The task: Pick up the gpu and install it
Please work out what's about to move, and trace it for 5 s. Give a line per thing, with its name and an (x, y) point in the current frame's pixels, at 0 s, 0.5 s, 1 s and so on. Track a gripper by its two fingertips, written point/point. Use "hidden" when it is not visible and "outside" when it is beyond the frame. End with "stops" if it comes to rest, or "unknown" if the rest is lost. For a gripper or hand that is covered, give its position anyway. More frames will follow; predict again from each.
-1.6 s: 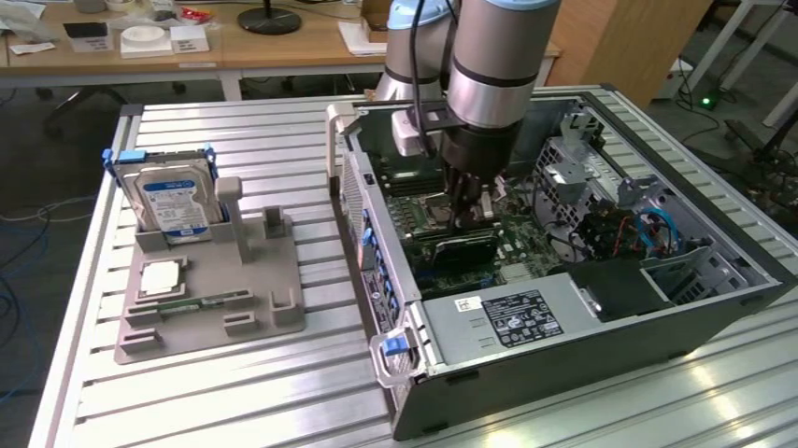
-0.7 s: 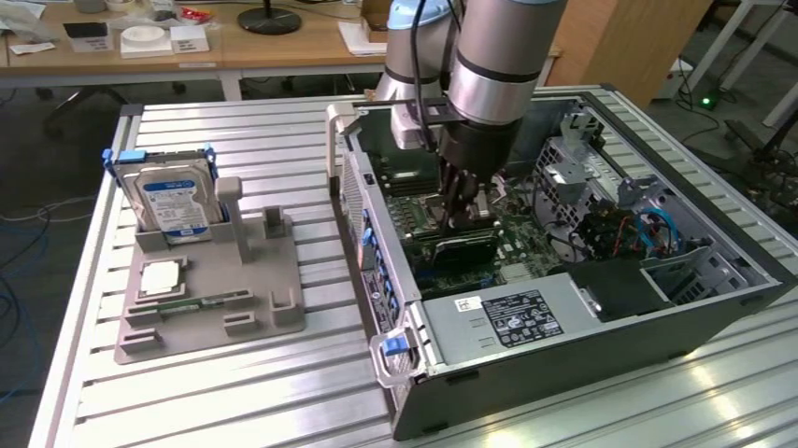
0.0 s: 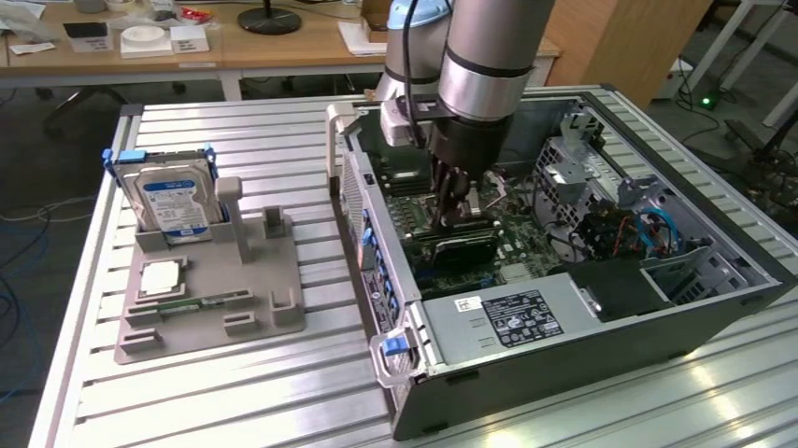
gripper: (441, 231)/(441, 232) (437, 230)/(437, 231) (430, 231)/(430, 231) (418, 233)/(419, 233) (408, 234)/(409, 234) (405, 235)/(405, 235) stops

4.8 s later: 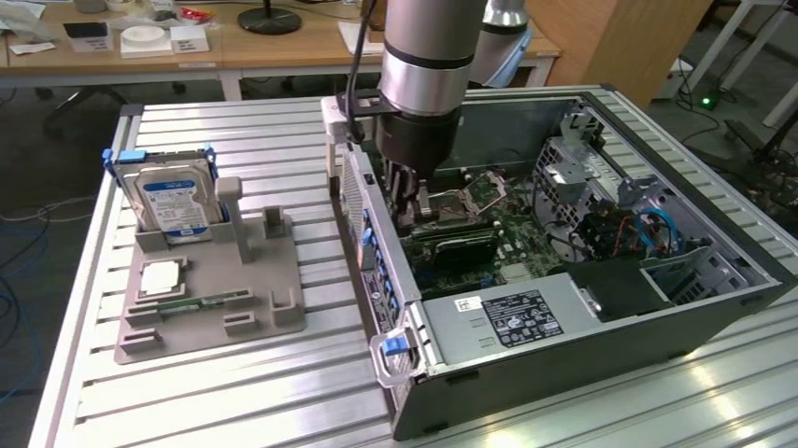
gripper: (399, 234)/(399, 234) (398, 235)/(399, 235) (398, 239)/(398, 239) (403, 239)/(403, 239) (413, 239)/(413, 239) (415, 240)/(415, 240) (414, 242)/(415, 243) stops

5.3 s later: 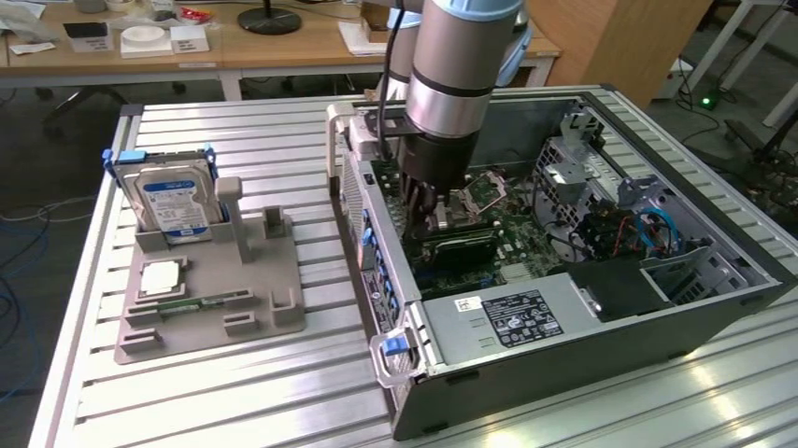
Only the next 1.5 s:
gripper: (411, 244)/(412, 245) (412, 243)/(412, 243) (415, 242)/(416, 242) (428, 240)/(429, 240)

